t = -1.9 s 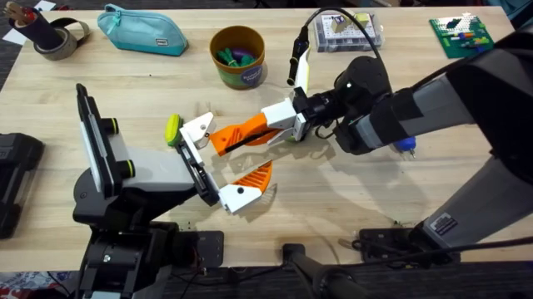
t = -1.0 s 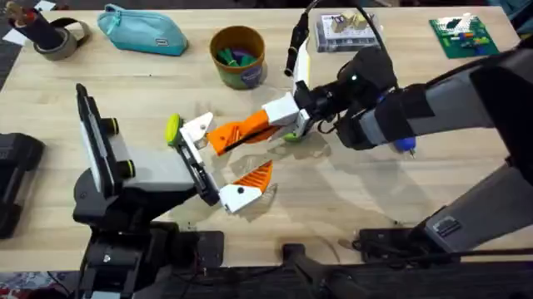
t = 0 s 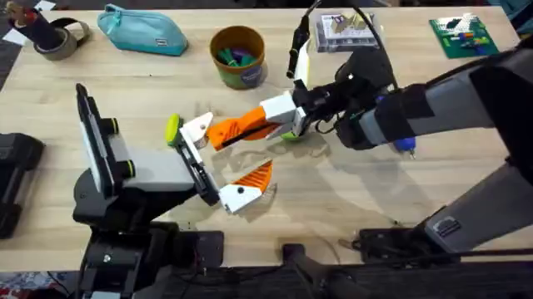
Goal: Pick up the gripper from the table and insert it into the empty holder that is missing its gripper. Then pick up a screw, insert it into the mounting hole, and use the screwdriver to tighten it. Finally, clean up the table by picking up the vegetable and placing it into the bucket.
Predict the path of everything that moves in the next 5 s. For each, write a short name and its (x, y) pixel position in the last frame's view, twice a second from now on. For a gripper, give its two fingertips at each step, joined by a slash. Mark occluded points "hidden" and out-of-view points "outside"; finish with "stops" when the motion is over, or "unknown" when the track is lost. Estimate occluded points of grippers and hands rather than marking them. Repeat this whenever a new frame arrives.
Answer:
robot's left gripper: (245, 124)/(272, 162) (245, 123)/(272, 161) (244, 123)/(272, 161) (251, 130)/(275, 171) (251, 131)/(275, 172) (251, 131)/(275, 172) (252, 131)/(275, 173) (254, 135)/(276, 177) stops
robot's right gripper: (242, 130)/(242, 130) (235, 130)/(235, 130) (229, 125)/(229, 125) (230, 131)/(230, 131) (229, 128)/(229, 128) (229, 125)/(229, 125) (230, 125)/(230, 125) (233, 127)/(233, 127) stops

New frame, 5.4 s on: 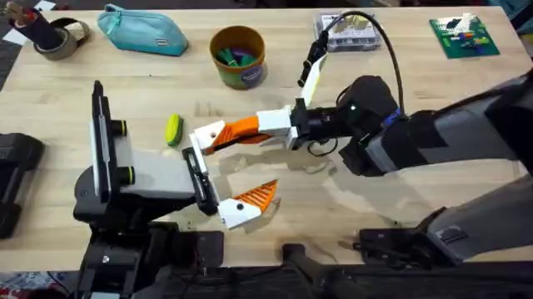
robot's right gripper: (235, 132)/(235, 132) (235, 132)/(235, 132) (233, 117)/(236, 133) (253, 110)/(253, 127) (253, 112)/(254, 132) (251, 129)/(253, 147) (246, 128)/(249, 140) (247, 134)/(247, 134) (248, 135)/(248, 135) (242, 135)/(242, 135) (241, 133)/(241, 133)

